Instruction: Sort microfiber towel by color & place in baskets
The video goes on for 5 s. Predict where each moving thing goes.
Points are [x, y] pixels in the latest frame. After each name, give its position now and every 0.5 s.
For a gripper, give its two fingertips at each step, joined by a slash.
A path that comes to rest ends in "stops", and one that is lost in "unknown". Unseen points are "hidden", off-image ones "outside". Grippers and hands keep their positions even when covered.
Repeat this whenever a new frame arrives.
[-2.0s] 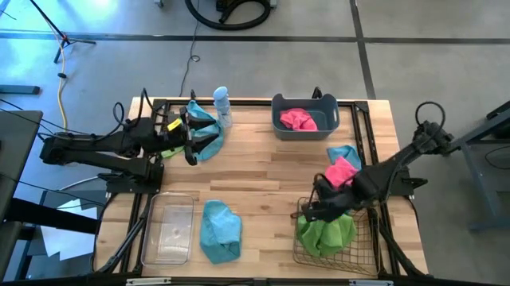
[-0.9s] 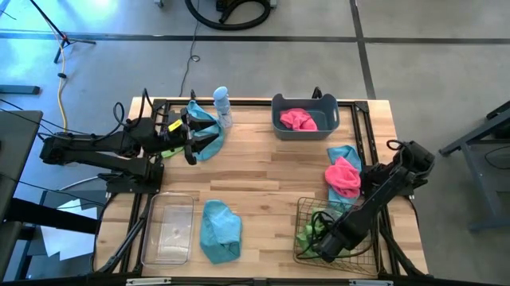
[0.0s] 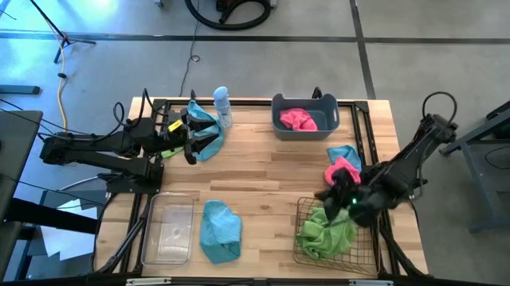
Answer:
teal towel: [220, 232] [220, 232] [220, 232] [220, 232] [220, 232] [220, 232] [220, 232] [219, 233] [219, 233] [221, 226] [218, 201]
robot's left gripper: [216, 122]/[219, 134] [216, 123]/[219, 134] [217, 124]/[219, 135] [216, 122]/[218, 134] [223, 161]/[222, 175] [220, 203]/[215, 218] [225, 221]/[223, 237] [223, 224]/[223, 239] [221, 223]/[221, 236] [221, 229]/[221, 229] [218, 194]/[218, 194]
robot's right gripper: [315, 195]/[315, 195] [288, 169]/[288, 169] [278, 140]/[278, 140] [280, 140]/[280, 140] [279, 137]/[279, 137] [278, 136]/[278, 136] [279, 144]/[279, 144] stops

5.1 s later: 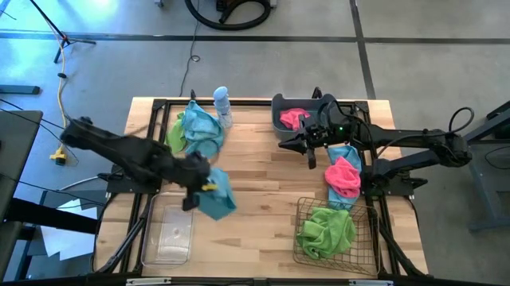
teal towel: [214, 194] [175, 208] [157, 226] [170, 222] [171, 226] [172, 230] stops
robot's left gripper: [212, 187]/[212, 187] [172, 203]/[172, 203] [157, 220]/[157, 220] [173, 216]/[173, 216] [168, 224]/[168, 224] [172, 230]/[172, 230] [172, 232]/[172, 233] [175, 228]/[173, 235] [176, 224]/[173, 238] [174, 229]/[170, 245] [212, 163]/[215, 181]

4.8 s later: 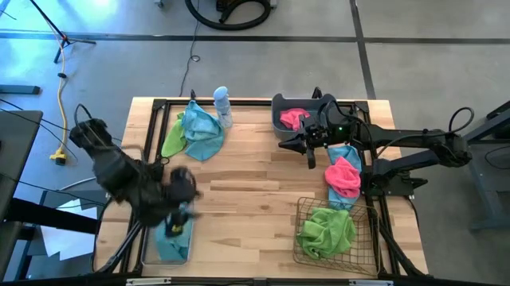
robot's left gripper: [204, 195]/[204, 213] [217, 145]/[222, 162] [218, 137]/[221, 152] [219, 130]/[219, 144] [204, 127]/[211, 137] [196, 128]/[201, 138] [199, 127]/[203, 137] [200, 126]/[203, 137] [198, 136]/[199, 140] [199, 134]/[199, 134] [194, 108]/[194, 108]
robot's right gripper: [279, 146]/[279, 146] [279, 145]/[279, 145] [279, 145]/[279, 145] [278, 143]/[278, 143] [279, 143]/[279, 143] [279, 136]/[279, 136] stops

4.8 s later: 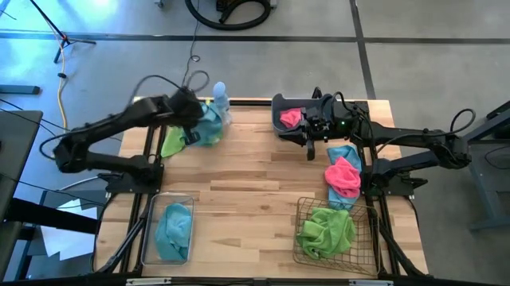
teal towel: [204, 124] [207, 132] [211, 139] [215, 164] [216, 225] [175, 234] [167, 226] [170, 226] stops
robot's left gripper: [197, 120]/[197, 120] [190, 95]/[190, 95] [198, 123]/[198, 123] [205, 162]/[205, 162] [206, 221]/[206, 221] [166, 235]/[166, 235] [156, 219]/[156, 219] [154, 220]/[154, 220] [181, 219]/[181, 219] [195, 232]/[195, 232] [177, 231]/[177, 231]
robot's right gripper: [279, 136]/[279, 136] [279, 136]/[279, 136] [279, 136]/[279, 136] [279, 135]/[279, 135] [280, 144]/[280, 144] [280, 153]/[280, 153] [279, 148]/[279, 148] stops

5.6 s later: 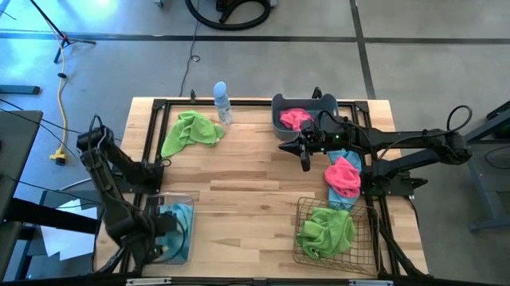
robot's left gripper: [167, 224]/[167, 224] [174, 228]/[174, 228] [175, 227]/[175, 227] [174, 224]/[173, 230] [167, 219]/[164, 233] [196, 188]/[198, 204] [223, 160]/[227, 174] [219, 135]/[221, 148] [214, 123]/[216, 135] [212, 119]/[215, 129] [212, 118]/[215, 129]
robot's right gripper: [279, 148]/[279, 148] [279, 148]/[279, 148] [279, 148]/[279, 148] [279, 148]/[279, 148] [279, 148]/[279, 148] [279, 148]/[279, 148] [280, 151]/[280, 151] [277, 143]/[277, 143] [277, 132]/[277, 132] [279, 127]/[280, 124] [293, 147]/[297, 139]

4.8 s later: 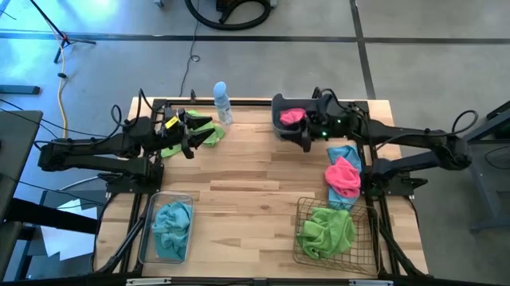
pink towel: [343, 177] [343, 177] [343, 177] [344, 178] [345, 178] [346, 180] [335, 171] [312, 150] [299, 116] [300, 95] [301, 93]
robot's right gripper: [281, 135]/[283, 128] [316, 146]/[326, 140] [337, 174]/[350, 169] [337, 177]/[349, 173] [338, 178]/[351, 174] [343, 180]/[349, 178] [340, 173]/[340, 173] [319, 149]/[319, 149] [305, 107]/[305, 107] [308, 84]/[308, 84] [311, 80]/[311, 80]

